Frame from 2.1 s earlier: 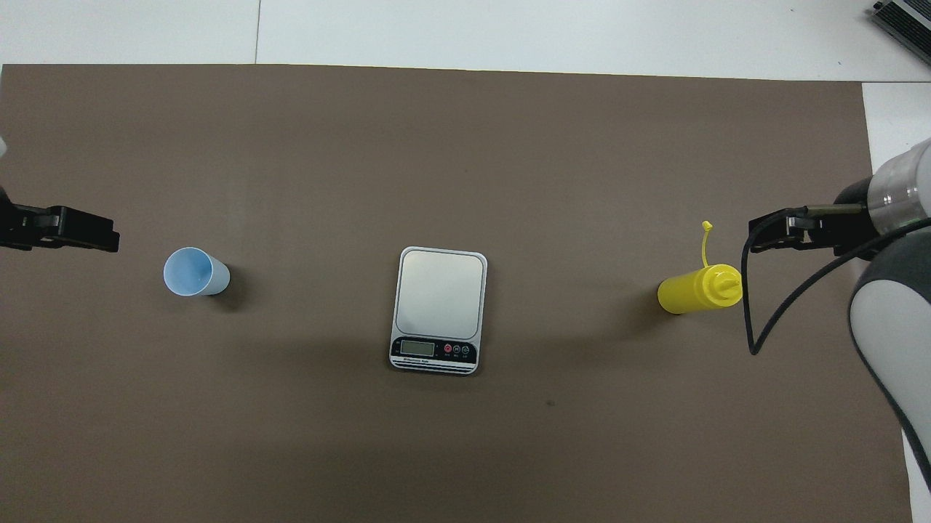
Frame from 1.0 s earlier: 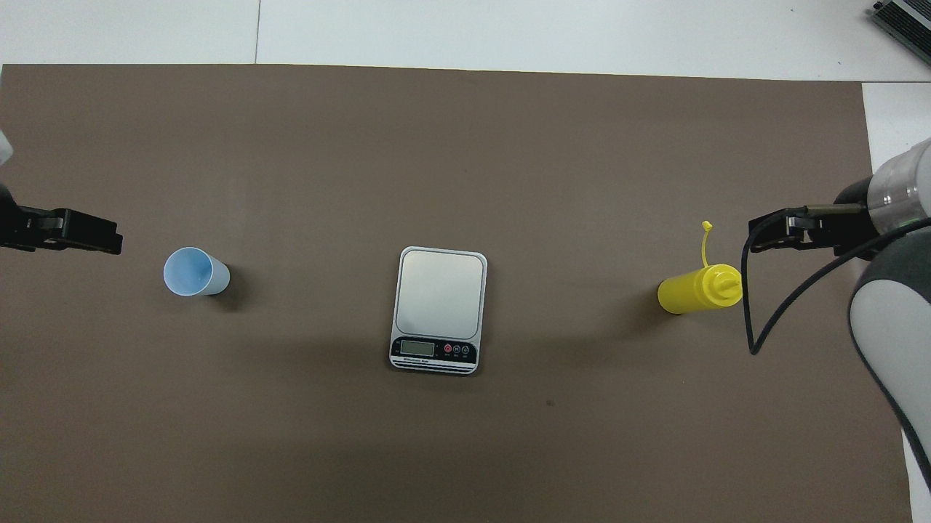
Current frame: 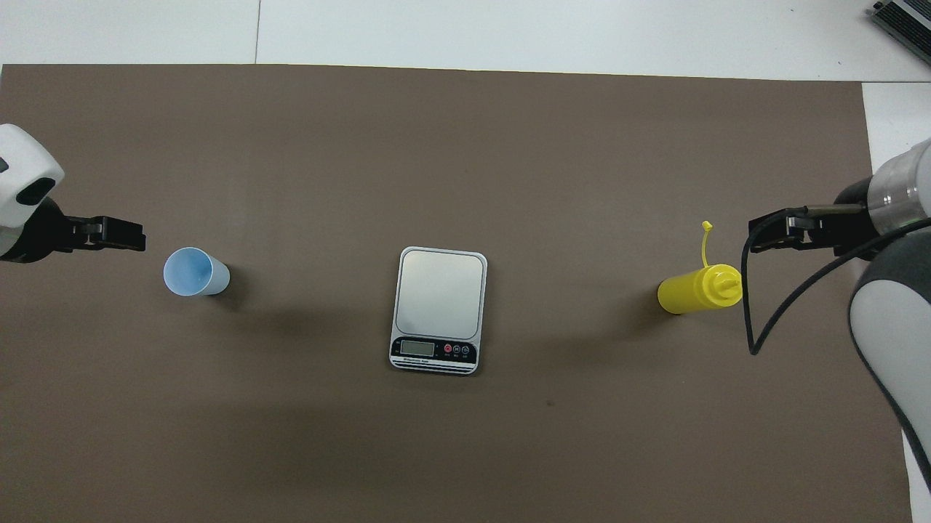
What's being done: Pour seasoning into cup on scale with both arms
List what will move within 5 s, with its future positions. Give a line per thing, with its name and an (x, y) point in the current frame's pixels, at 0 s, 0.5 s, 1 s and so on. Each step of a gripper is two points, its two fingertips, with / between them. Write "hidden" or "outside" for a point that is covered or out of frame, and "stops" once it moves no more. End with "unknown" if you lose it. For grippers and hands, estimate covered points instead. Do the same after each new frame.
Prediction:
light blue cup: (196, 272) (196, 272) (196, 272) (195, 270) (195, 250) (241, 210) (360, 240) (433, 283) (440, 299) stops
robot's left gripper: (134, 240)/(65, 242) (168, 255)/(110, 260) (192, 271)/(141, 280) (185, 277)/(169, 280) (170, 253)/(168, 253) (222, 208)/(220, 208) (375, 240)/(373, 240) (414, 277)/(412, 277) (423, 294)/(421, 294) (430, 291)/(407, 289) (393, 238)/(330, 239)

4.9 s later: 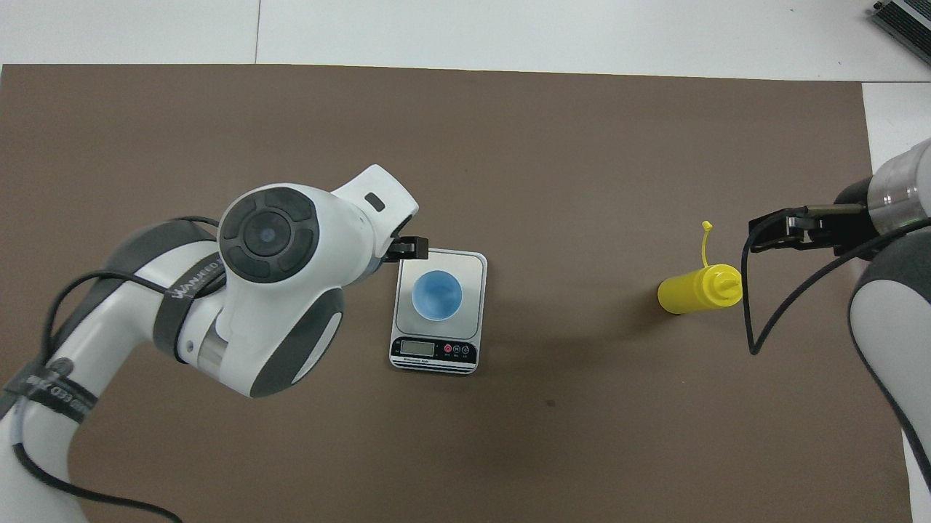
yellow squeeze bottle: (700, 289) (700, 289) (700, 289) (700, 289) (700, 289) (700, 289) (695, 292) (687, 298) (696, 302) (673, 285) (585, 241)
robot's left gripper: (404, 245)/(342, 246) (296, 219)/(225, 218) (178, 226)/(101, 214) (142, 230)/(60, 222) (131, 231)/(49, 229) (124, 229)/(41, 224) (124, 229)/(40, 223) (122, 229)/(39, 224) (124, 238)/(42, 233) (118, 245)/(37, 242) (117, 246)/(36, 242)
robot's right gripper: (835, 246)/(757, 243) (841, 251)/(762, 247) (851, 257)/(777, 235) (832, 262)/(784, 215) (776, 269)/(747, 217) (745, 272)/(725, 222) (713, 290)/(693, 241) (702, 314)/(681, 265) (701, 332)/(678, 285) (671, 307)/(656, 270) (601, 259)/(594, 222)

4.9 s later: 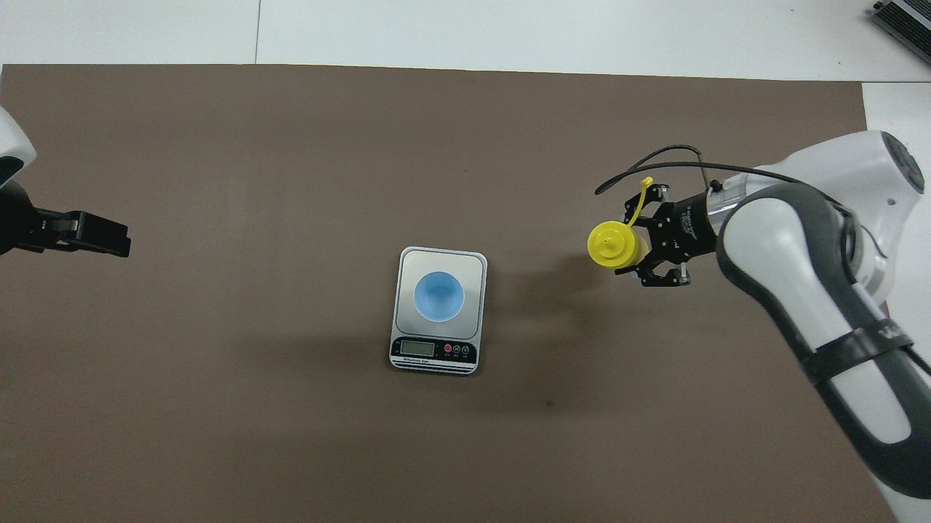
yellow squeeze bottle: (615, 245) (525, 229) (533, 205) (504, 200) (474, 201) (451, 215) (451, 210) (447, 202) (444, 207) (469, 206) (494, 205)
robot's right gripper: (619, 270)/(611, 233) (549, 241)/(539, 204) (541, 223)/(517, 192) (524, 199)/(491, 175) (493, 202)/(455, 185) (468, 213)/(428, 203) (467, 209)/(427, 199) (464, 202)/(425, 188) (454, 218)/(423, 193) (472, 222)/(457, 184) (511, 227)/(517, 183)

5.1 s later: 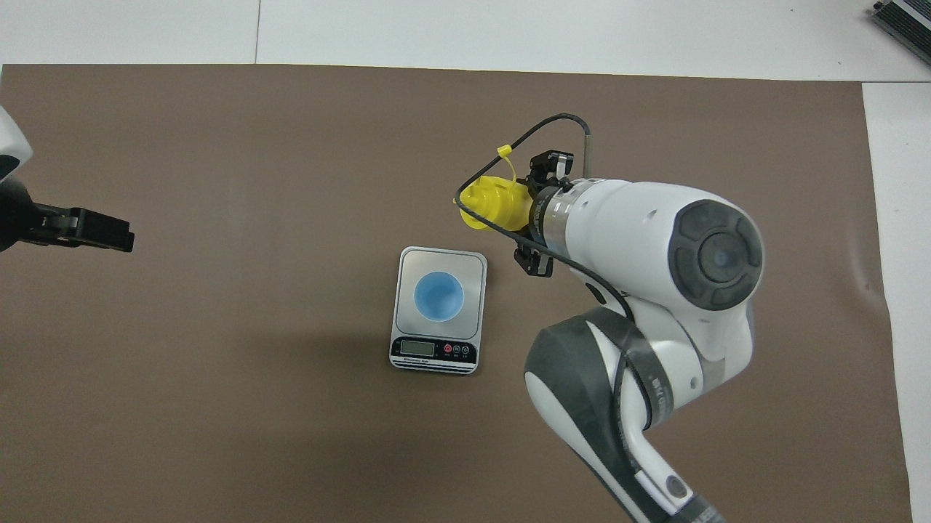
yellow squeeze bottle: (498, 205) (557, 209) (634, 257) (696, 300) (725, 313) (743, 317) stops
robot's right gripper: (516, 228)/(523, 184) (556, 243)/(563, 202) (626, 288)/(625, 250) (684, 324)/(680, 287) (712, 332)/(709, 297) (763, 336)/(752, 282) (840, 317)/(816, 260) (814, 304)/(763, 264) (784, 278)/(718, 253) (839, 250)/(760, 235) (848, 259)/(768, 249)

